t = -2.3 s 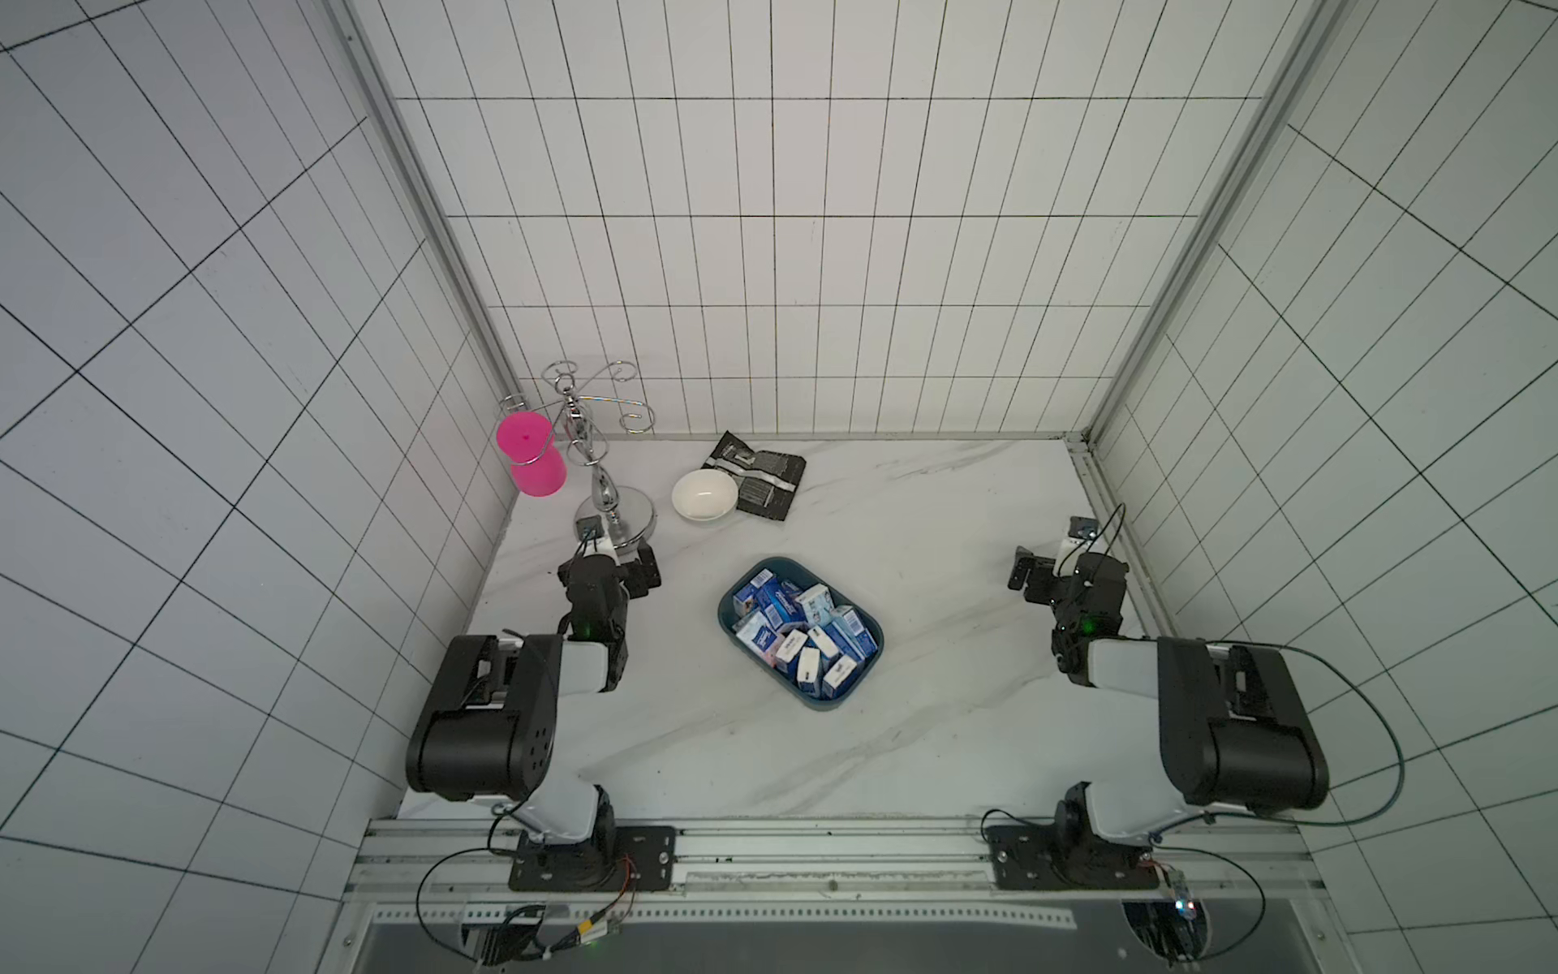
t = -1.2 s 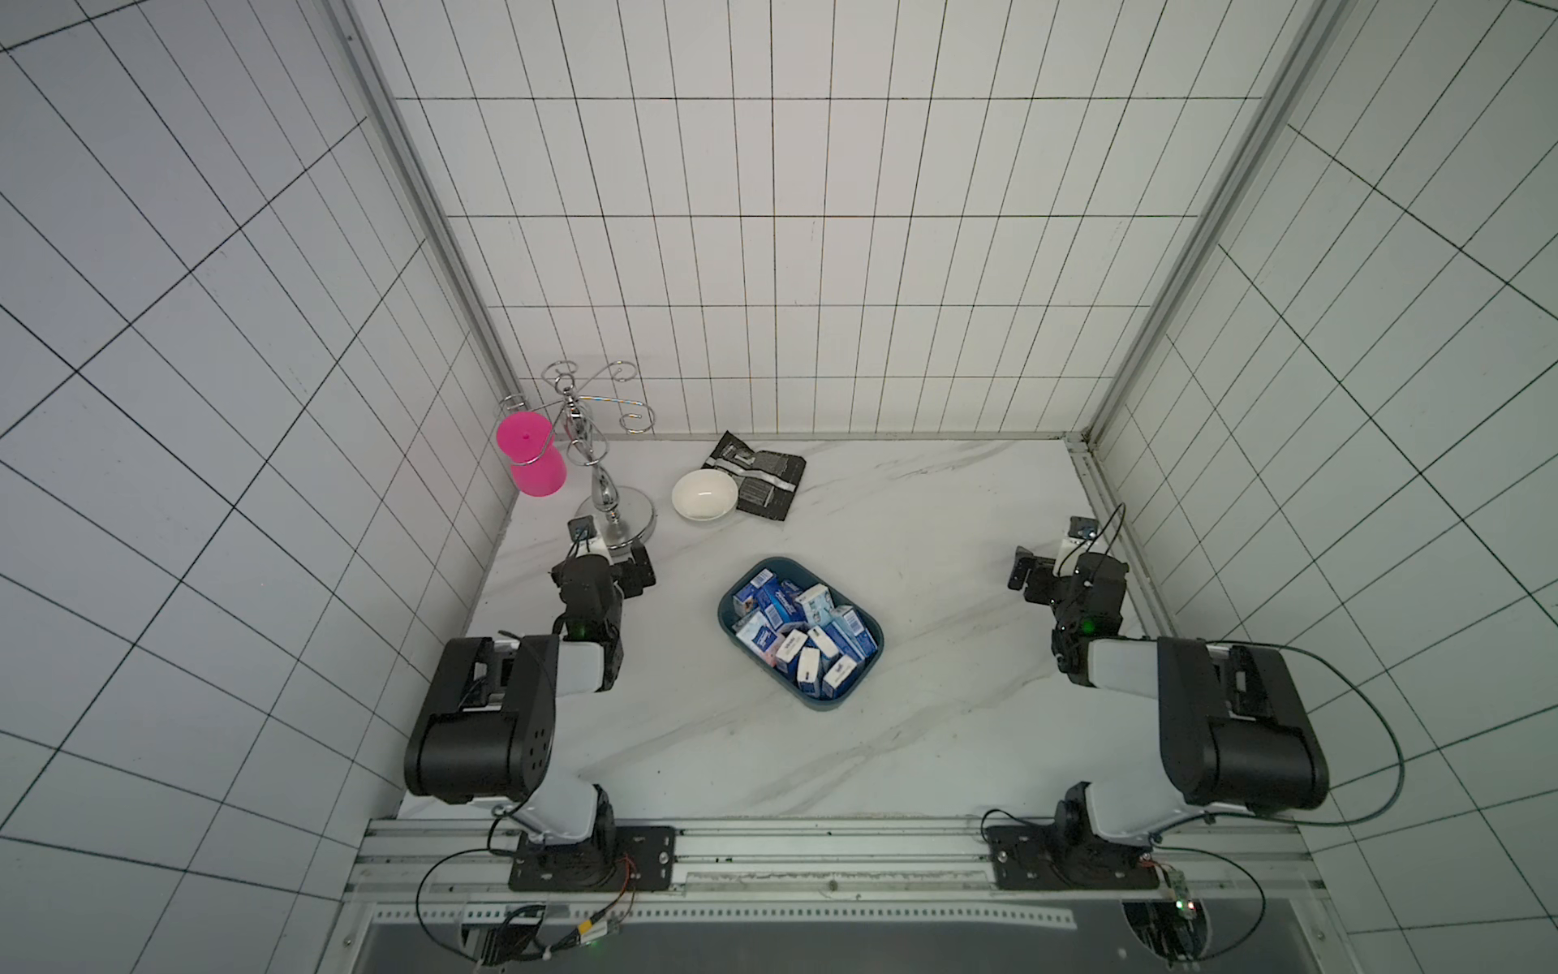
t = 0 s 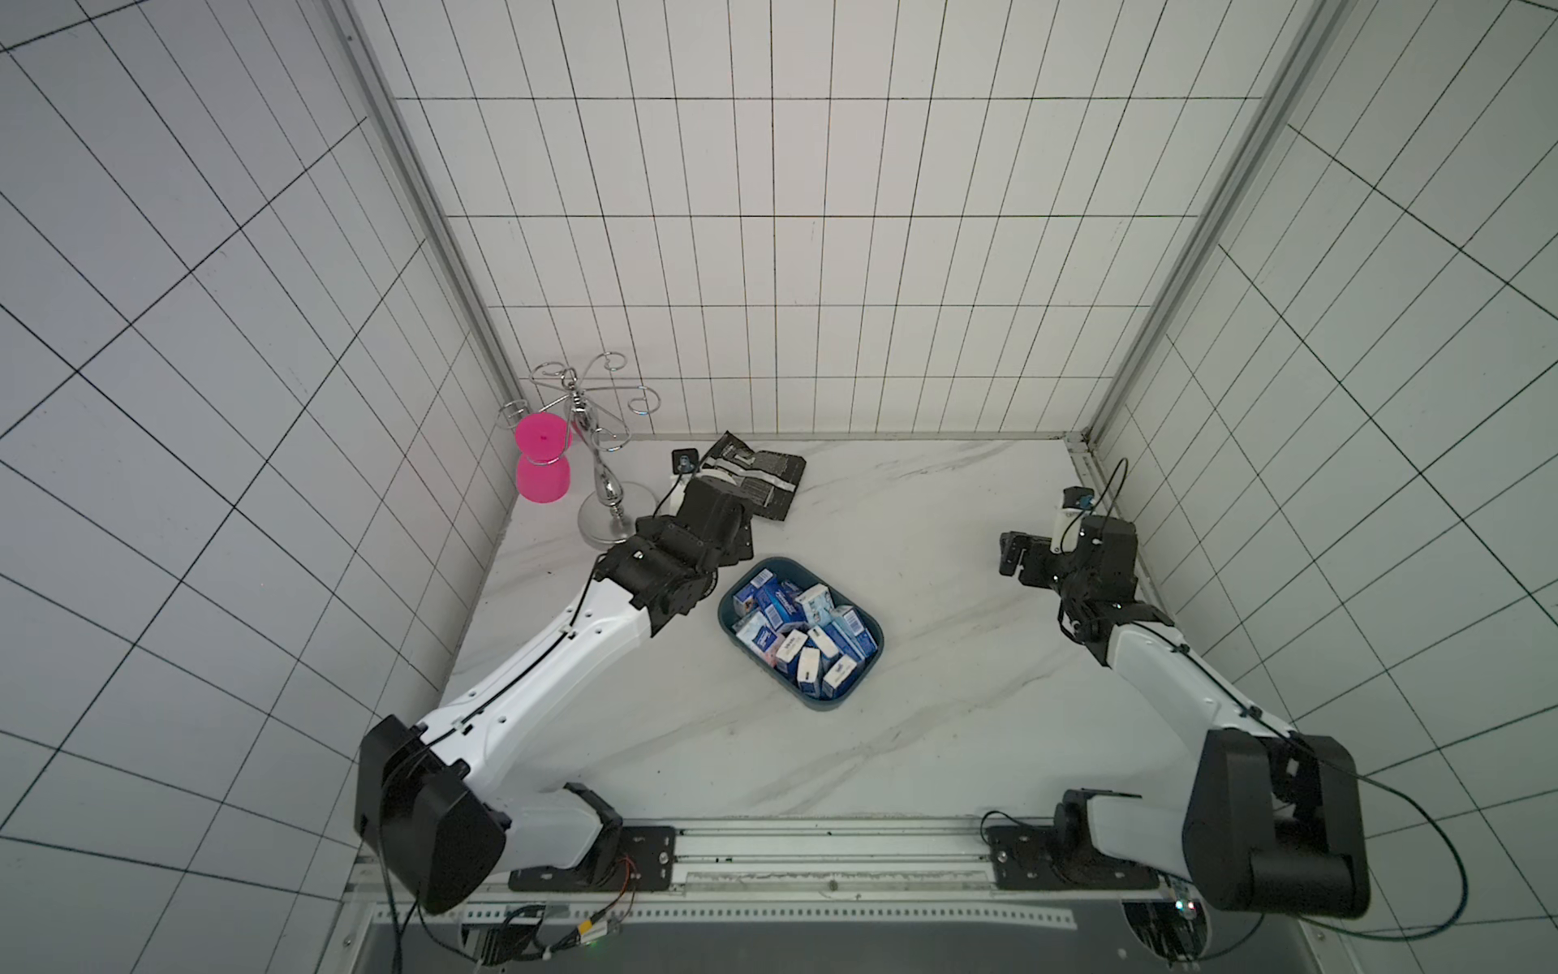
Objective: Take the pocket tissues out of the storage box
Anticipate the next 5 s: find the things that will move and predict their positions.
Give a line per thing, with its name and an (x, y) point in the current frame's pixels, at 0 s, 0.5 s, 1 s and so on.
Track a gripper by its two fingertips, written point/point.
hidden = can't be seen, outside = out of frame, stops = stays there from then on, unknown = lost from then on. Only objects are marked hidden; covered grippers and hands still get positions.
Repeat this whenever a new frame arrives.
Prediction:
dark blue tissue pack: (777, 606) hidden hidden hidden hidden hidden hidden hidden hidden (902, 582) (900, 582)
robot's left gripper: (665, 526)/(731, 520) (728, 592)/(788, 588) (759, 603)/(803, 596) (762, 596)/(792, 590) (761, 602)/(784, 597) (772, 602)/(777, 601) (782, 569)/(785, 568) (854, 534)/(857, 534) (899, 561)/(903, 561) (887, 557)/(912, 558) (824, 584)/(853, 587)
robot's right gripper: (1001, 536)/(1059, 545) (988, 543)/(1041, 552) (984, 550)/(1029, 560) (983, 552)/(1025, 563) (982, 555)/(1023, 566) (978, 555)/(1019, 566) (972, 551)/(1013, 562) (979, 549)/(1022, 562) (1003, 534)/(1047, 552) stops

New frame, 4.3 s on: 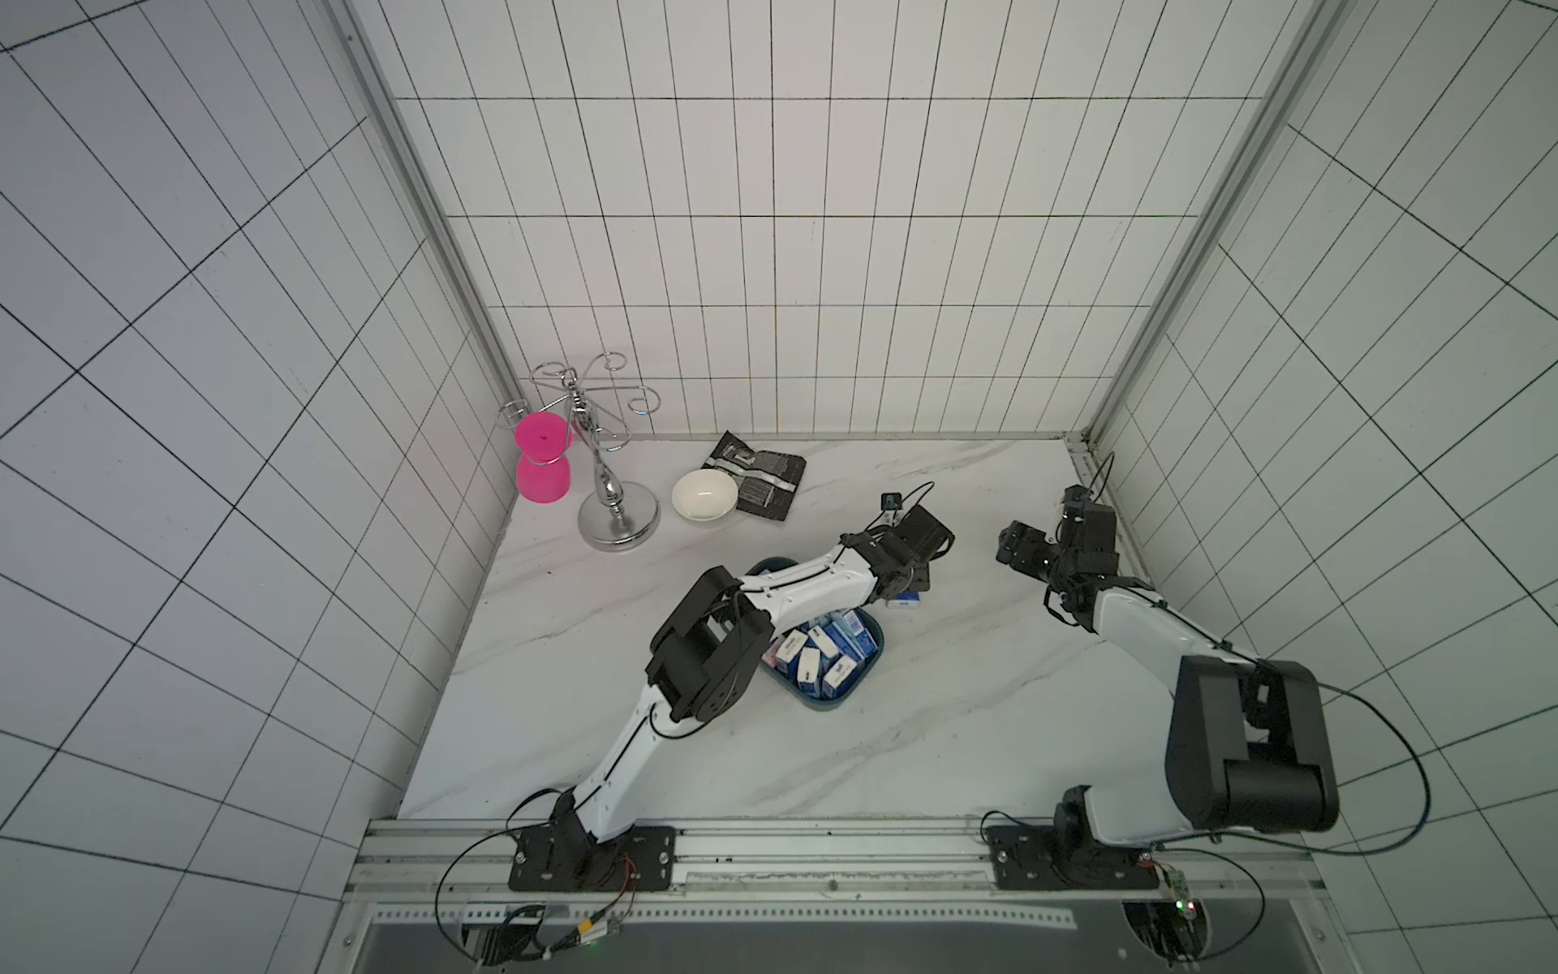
robot's left gripper: (893, 568)/(913, 568) (854, 545)/(884, 545) (819, 613)/(851, 612) (836, 629)/(868, 623) (844, 632)/(861, 628) (844, 623)/(851, 621) (845, 621)/(845, 621) (830, 618)/(836, 616) (783, 590)/(820, 590) (795, 597)/(834, 609) (803, 607)/(831, 617)

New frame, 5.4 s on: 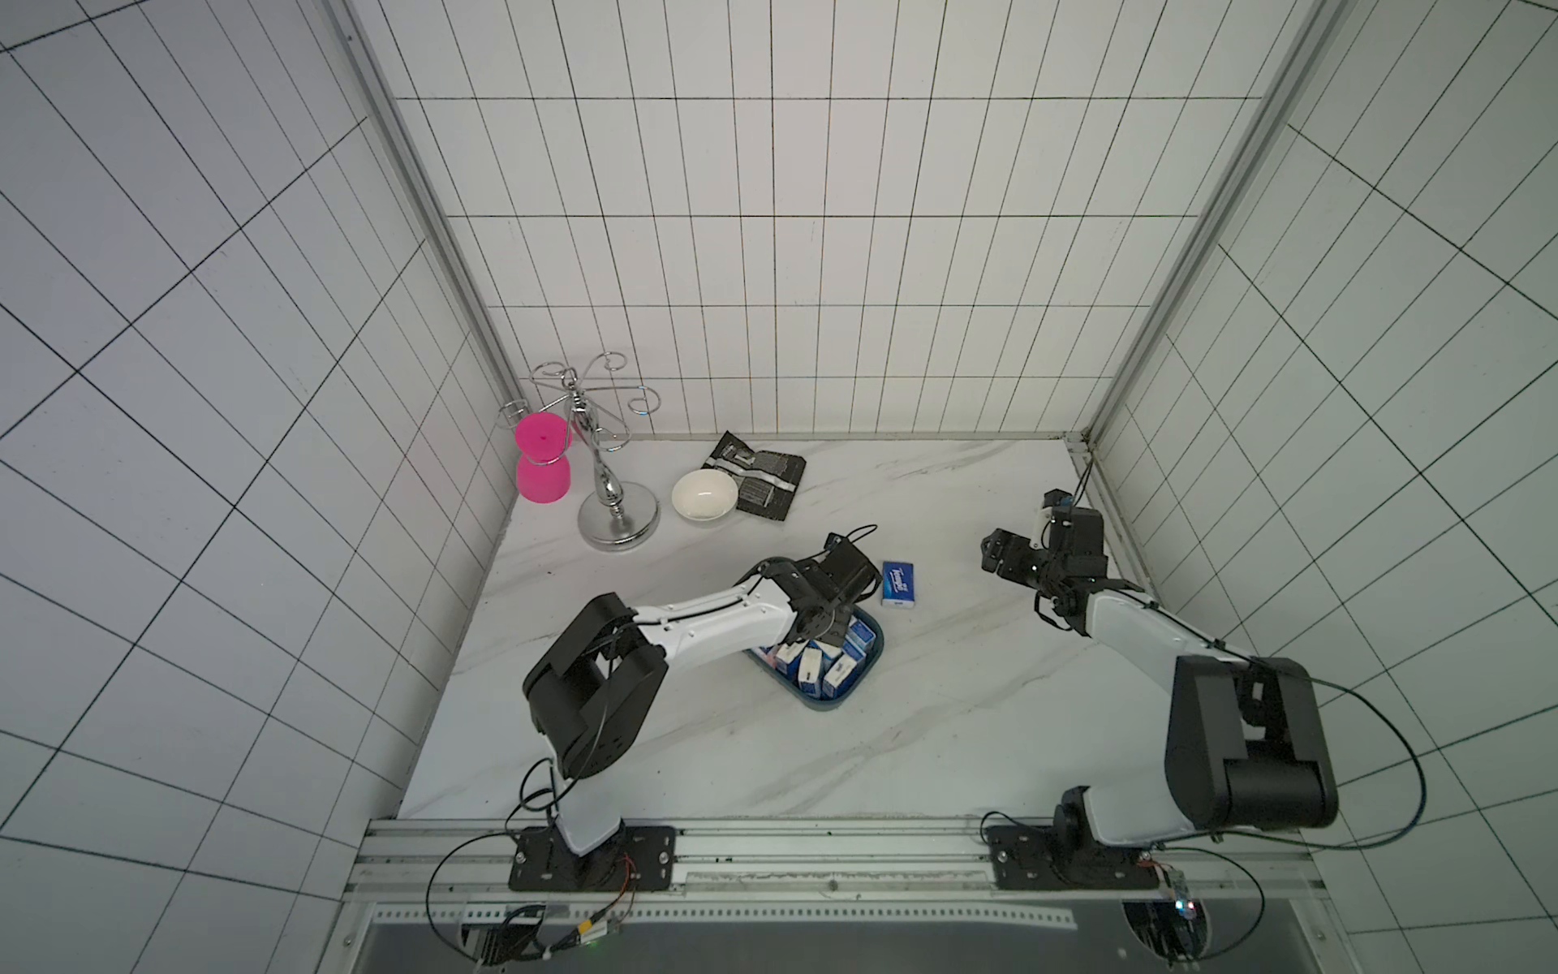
robot's left gripper: (813, 612)/(823, 616) (803, 588)/(813, 591) (873, 538)/(882, 542) (957, 588)/(964, 594) (943, 604)/(957, 615) (881, 554)/(904, 565) (862, 554)/(887, 562) (850, 561)/(876, 568) stops
robot's right gripper: (983, 542)/(1028, 557) (960, 551)/(1006, 560) (987, 549)/(1035, 565) (1040, 553)/(1091, 580) (1038, 560)/(1087, 587) (999, 595)/(1050, 611) (958, 615)/(996, 620) (941, 596)/(971, 596) (935, 604)/(956, 604) (950, 605)/(955, 605) (952, 597)/(964, 599)

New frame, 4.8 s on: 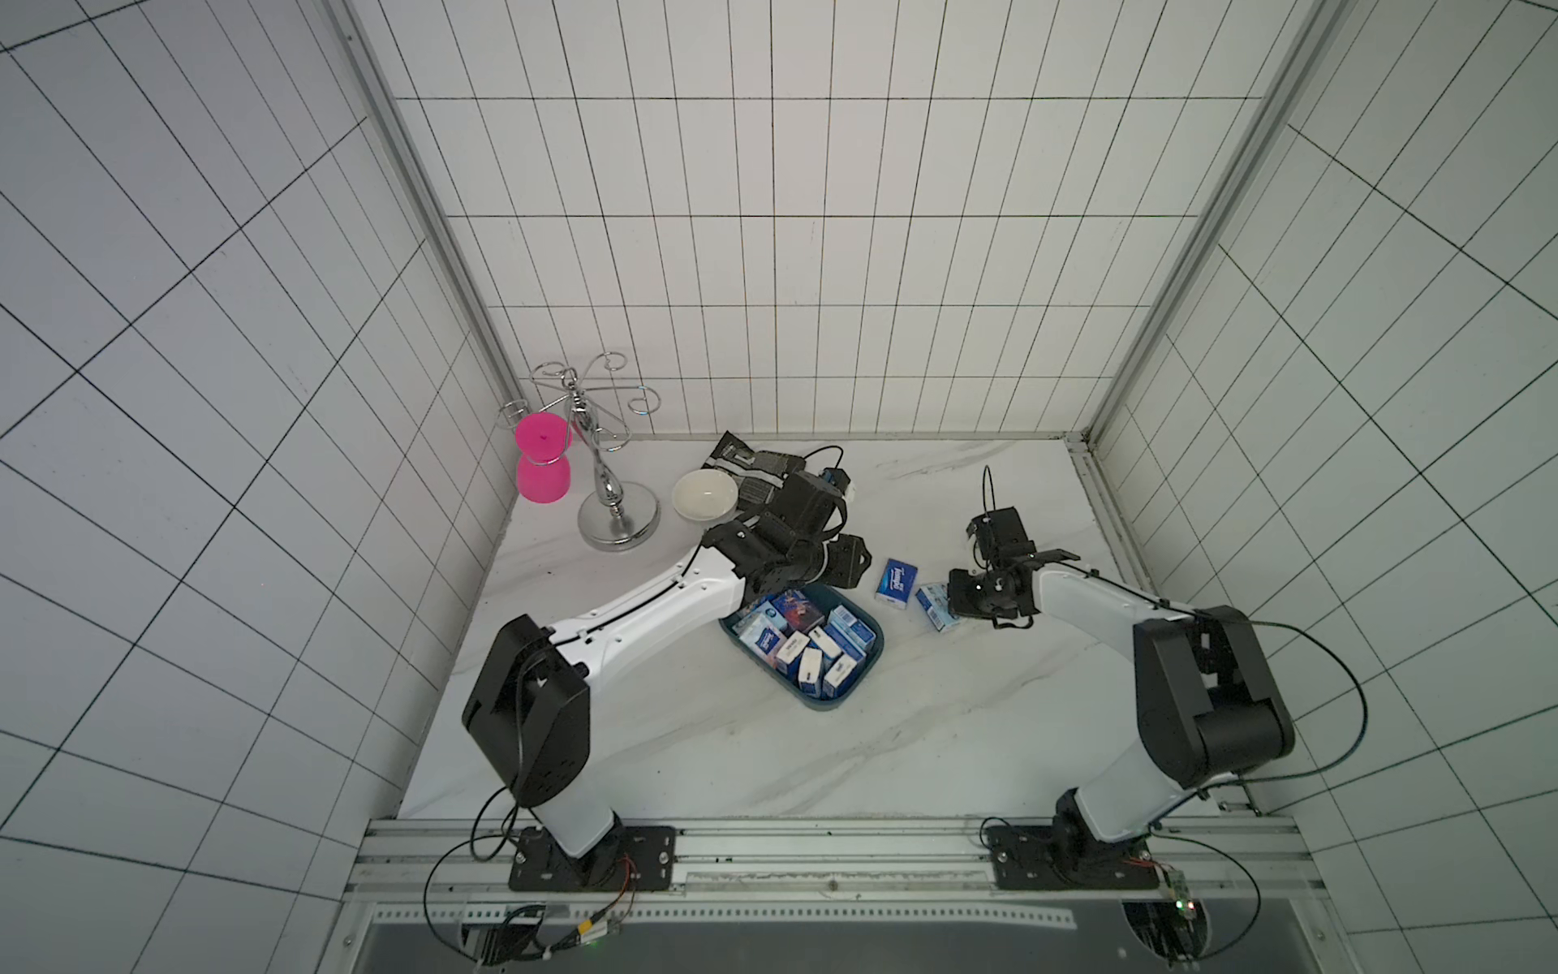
robot's left gripper: (846, 557)/(870, 562) (842, 558)/(867, 563) (840, 562)/(864, 567) (840, 561)/(864, 567) (840, 557)/(864, 562) (839, 557)/(863, 562) (835, 557)/(860, 562) (818, 549)/(844, 553) (728, 550)/(754, 545) (710, 548)/(737, 541) (715, 550)/(740, 543)
robot's right gripper: (956, 603)/(958, 603) (945, 586)/(972, 590) (931, 607)/(955, 610) (936, 604)/(946, 606) (938, 594)/(947, 597) (930, 584)/(939, 586) (928, 578)/(938, 581) (933, 560)/(953, 564) (848, 612)/(874, 602) (828, 663)/(855, 645) (822, 654)/(840, 642)

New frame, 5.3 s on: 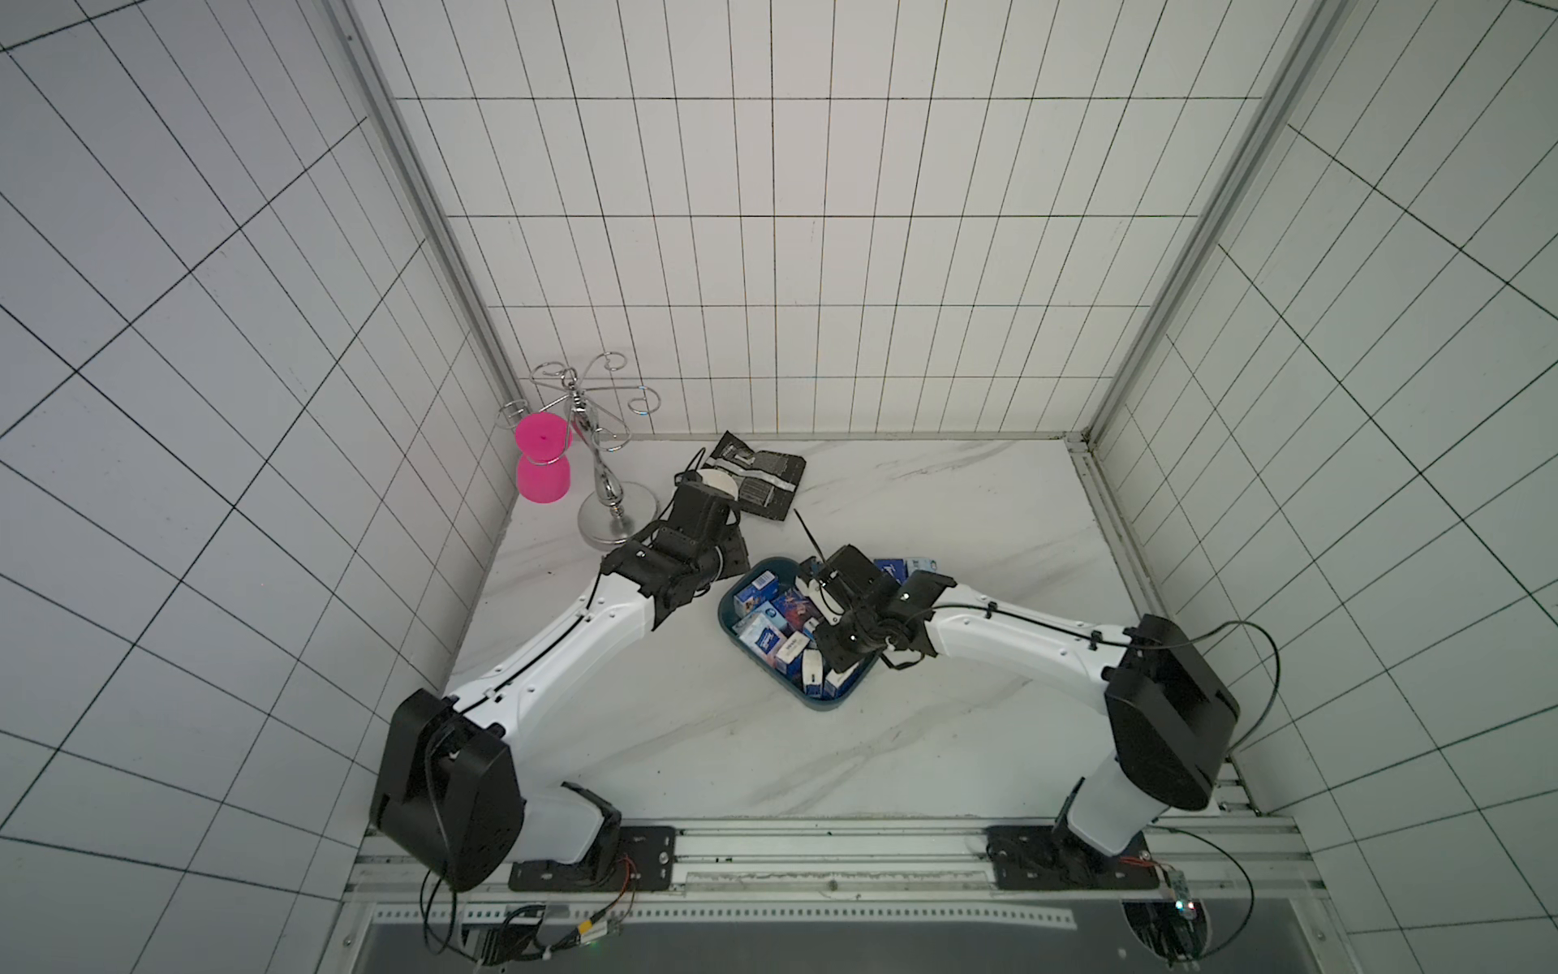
turquoise tissue pack: hidden (886, 566) hidden hidden hidden (972, 601) stops
robot's left gripper: (715, 551)/(740, 544) (714, 549)/(739, 542) (732, 543)/(758, 537) (733, 540)/(759, 535) (732, 541)/(759, 536) (737, 542)/(763, 537) (751, 555)/(776, 552) stops
robot's right gripper: (820, 648)/(830, 641) (893, 564)/(905, 561) (997, 582)/(1010, 582) (977, 605)/(998, 604) (958, 594)/(988, 595) (959, 618)/(985, 635) (962, 611)/(980, 637) (972, 608)/(988, 635) (981, 593)/(997, 619) stops

